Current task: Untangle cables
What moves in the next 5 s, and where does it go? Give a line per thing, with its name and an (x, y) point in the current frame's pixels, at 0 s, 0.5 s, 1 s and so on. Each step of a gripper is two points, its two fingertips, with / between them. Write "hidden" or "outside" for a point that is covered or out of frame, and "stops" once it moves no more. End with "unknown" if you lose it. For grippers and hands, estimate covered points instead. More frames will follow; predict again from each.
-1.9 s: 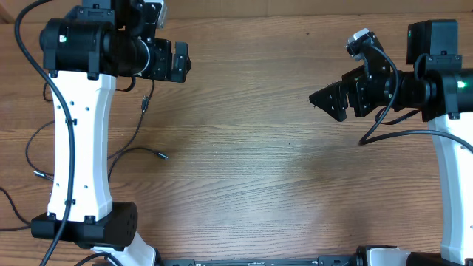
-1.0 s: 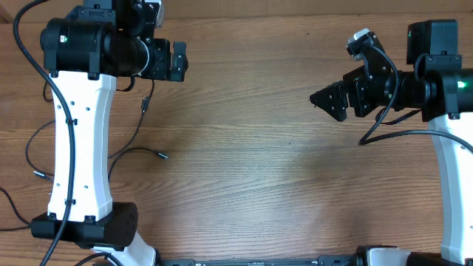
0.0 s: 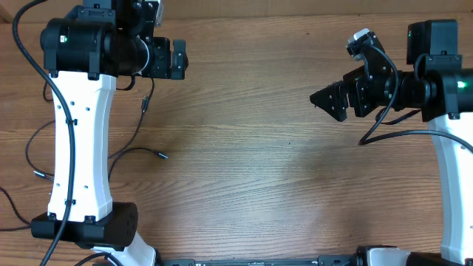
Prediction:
robot's left gripper: (144, 60)/(187, 60) (150, 51)/(196, 52) (149, 63)/(195, 67) (152, 75)/(195, 81) (150, 76)/(194, 86) (152, 86)/(195, 99) (151, 91)/(194, 105) (148, 107)/(191, 123) (142, 130)/(186, 147) (142, 129)/(185, 144) (139, 134)/(180, 144)

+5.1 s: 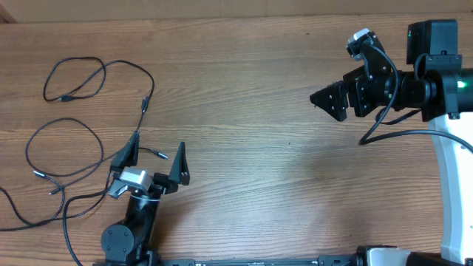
robot's left gripper: (138, 134)/(180, 144) (135, 141)/(176, 147) (134, 147)/(174, 151) (140, 155)/(178, 156) (140, 155)/(178, 157) (134, 155)/(174, 157) (130, 155)/(170, 156) stops
robot's right gripper: (313, 99)/(342, 80) (313, 99)/(342, 80) (313, 99)/(342, 80) (313, 99)/(342, 81) (313, 99)/(342, 80) (313, 99)/(342, 80) (313, 99)/(342, 80) (313, 99)/(342, 80) (313, 99)/(342, 80) (315, 97)/(345, 79) (303, 129)/(328, 109)

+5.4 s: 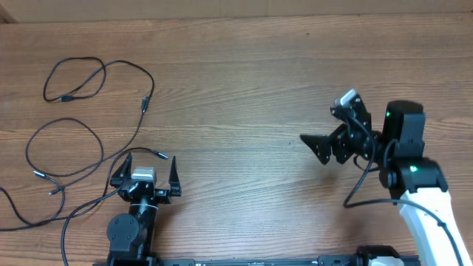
robot's right gripper: (303, 136)/(329, 111) (300, 156)/(327, 127) (300, 166)/(329, 136) (301, 173)/(331, 143) (301, 183)/(330, 153) (301, 183)/(330, 153) (306, 174)/(340, 147) (333, 152)/(368, 147) (349, 145)/(381, 150) (349, 145)/(380, 150) (345, 147)/(379, 149)

